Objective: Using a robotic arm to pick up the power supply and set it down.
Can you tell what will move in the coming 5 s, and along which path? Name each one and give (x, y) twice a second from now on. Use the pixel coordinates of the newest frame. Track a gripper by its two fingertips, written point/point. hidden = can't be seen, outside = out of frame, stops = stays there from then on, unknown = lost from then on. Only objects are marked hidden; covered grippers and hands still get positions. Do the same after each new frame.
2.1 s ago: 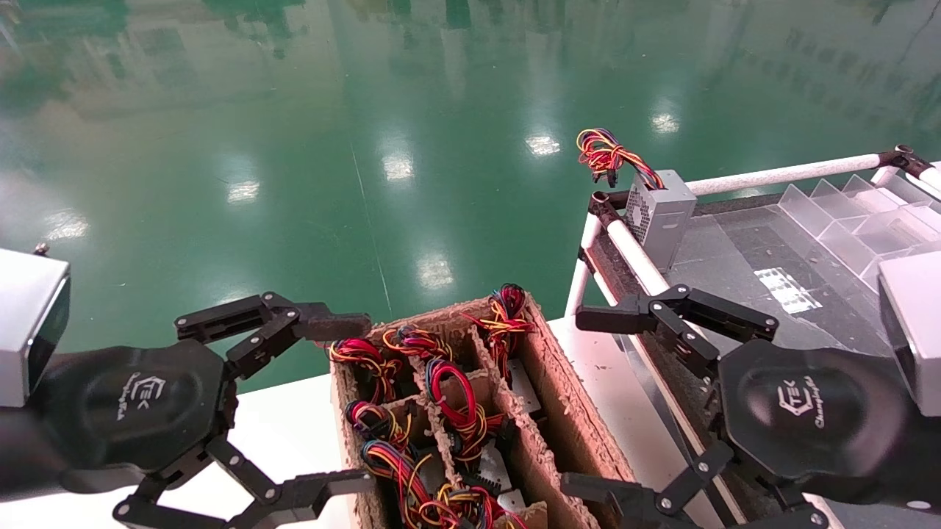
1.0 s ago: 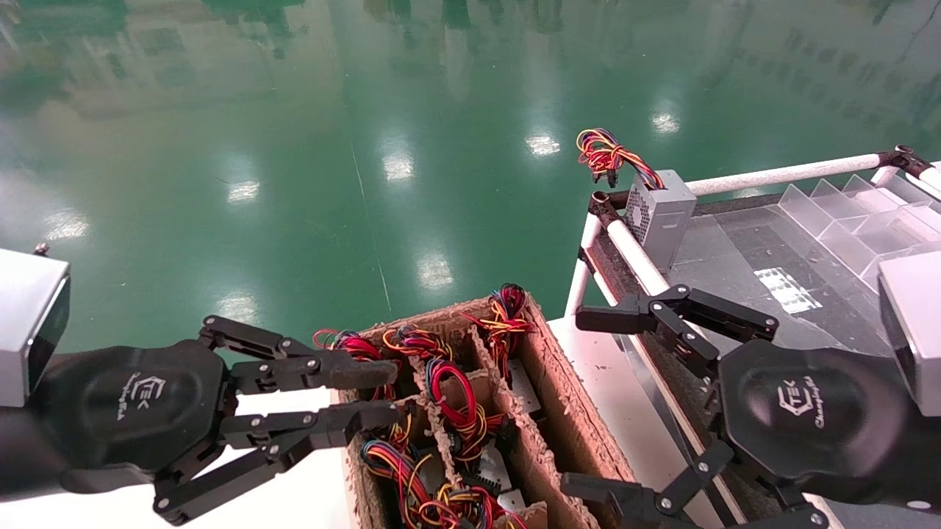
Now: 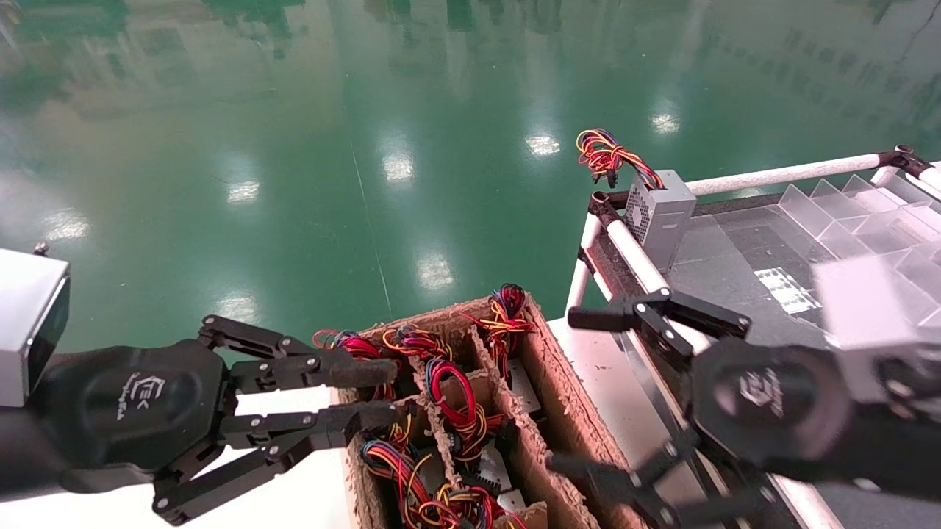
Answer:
grey power supply with cable bundle: (512, 370) (512, 370) (512, 370) (512, 370) (512, 370) (512, 370) (511, 373) (510, 376) (510, 367) (510, 310) (519, 209)
robot's left gripper: (343, 398)/(344, 379) (336, 423)/(339, 357) (319, 454)/(327, 334) (309, 468)/(320, 326) stops
robot's right gripper: (536, 425)/(553, 316) (503, 309)/(537, 246) (485, 305)/(520, 251) (464, 318)/(498, 273) (451, 318)/(484, 274) (441, 332)/(470, 290) (448, 338)/(466, 310) (456, 332)/(463, 321) (465, 299)/(470, 293) (472, 211)/(477, 206) (492, 40)/(499, 36)

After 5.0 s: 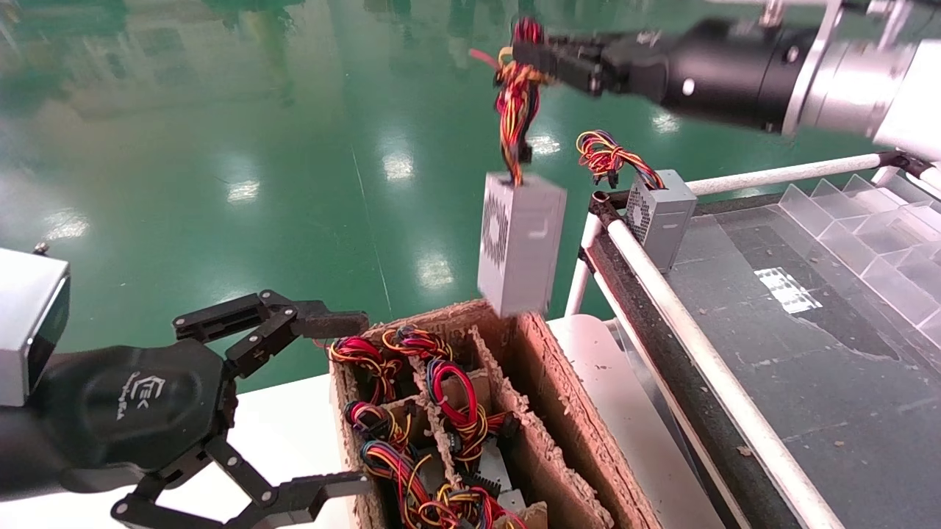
grey power supply with cable bundle: (519, 209) (637, 152) (755, 95) (786, 112) (759, 170) (738, 195) (721, 196) (710, 191) (700, 186) stops
robot's right gripper: (492, 40)/(499, 36) outside outside outside (764, 47)/(771, 45) (736, 75)/(742, 73) (711, 83)/(717, 81) (691, 79)/(696, 77) (669, 78)/(675, 76) stops

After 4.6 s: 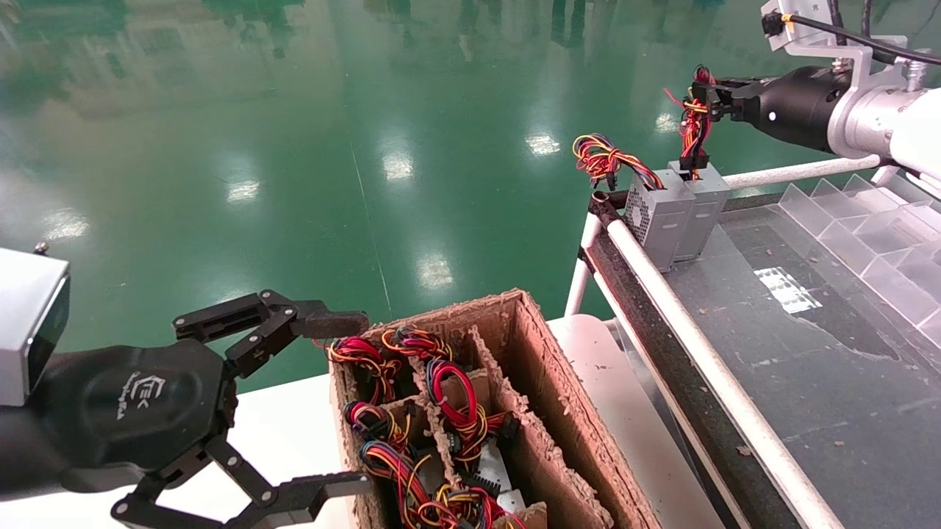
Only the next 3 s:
robot's right gripper: (662, 86)/(667, 84) (667, 82)/(675, 80) (678, 51)/(703, 46) (666, 37)/(709, 29) (634, 74)/(680, 53) (596, 158)/(635, 114) unknown

